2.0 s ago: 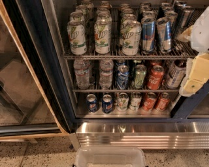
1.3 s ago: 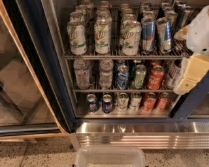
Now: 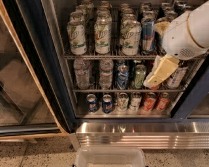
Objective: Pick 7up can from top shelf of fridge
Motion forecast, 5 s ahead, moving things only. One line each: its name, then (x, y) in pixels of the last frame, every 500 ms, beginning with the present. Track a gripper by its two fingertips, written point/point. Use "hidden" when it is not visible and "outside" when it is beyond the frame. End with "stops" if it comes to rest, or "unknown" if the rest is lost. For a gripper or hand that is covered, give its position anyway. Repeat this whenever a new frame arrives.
robot gripper with yellow fingers: (145, 85)/(153, 27) (135, 83)/(147, 27) (117, 74)/(138, 23) (103, 64)/(130, 15) (99, 63)/(125, 13) (88, 64)/(111, 13) (73, 66)/(91, 13) (64, 67)/(80, 9) (53, 68)/(72, 10) (43, 70)/(67, 14) (38, 74)/(67, 22)

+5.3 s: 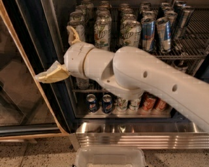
robot gripper with yellow fingers: (35, 78)/(68, 27) (26, 80)/(67, 31) (23, 81)/(66, 32) (22, 85)/(69, 39) (18, 97)/(69, 52) (13, 113)/(68, 67) (11, 119)/(67, 72) (19, 113)/(77, 72) (25, 110)/(83, 72) (29, 107)/(89, 72) (36, 96)/(94, 63)

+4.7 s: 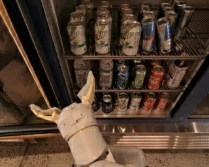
robot gripper with yellow fingers: (31, 106)/(90, 72) (39, 91)/(96, 59) (48, 76)/(101, 46) (52, 66)/(104, 39) (53, 62)/(102, 35) (49, 59)/(95, 30) (45, 55)/(89, 25) (46, 55)/(88, 25) (45, 55)/(89, 26) (45, 54)/(90, 26) (46, 53)/(92, 24)

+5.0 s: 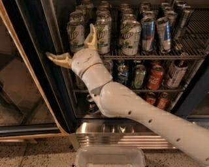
robot gripper with yellow fingers: (46, 53)/(92, 24) (49, 57)/(97, 25) (52, 54)/(96, 24) (57, 46)/(93, 23) (64, 38)/(89, 22) (59, 42)/(89, 22) (57, 43)/(87, 23) (58, 43)/(87, 24) (58, 44)/(87, 25) (59, 43)/(87, 25) (61, 41)/(87, 25)

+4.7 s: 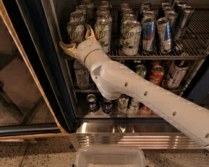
white 7up can: (77, 38) (77, 38) (78, 38) (79, 37) (80, 37) (78, 36) (78, 36) (77, 35) (72, 34) (68, 33) (68, 36)
robot gripper with yellow fingers: (60, 42)/(87, 25) (62, 41)/(87, 25) (64, 40)/(88, 26) (66, 39)/(88, 27) (69, 38)/(89, 28) (68, 37)/(87, 27) (67, 37)/(86, 26) (66, 37)/(85, 26) (60, 36)/(81, 25) (55, 35)/(77, 24) (55, 37)/(77, 27)

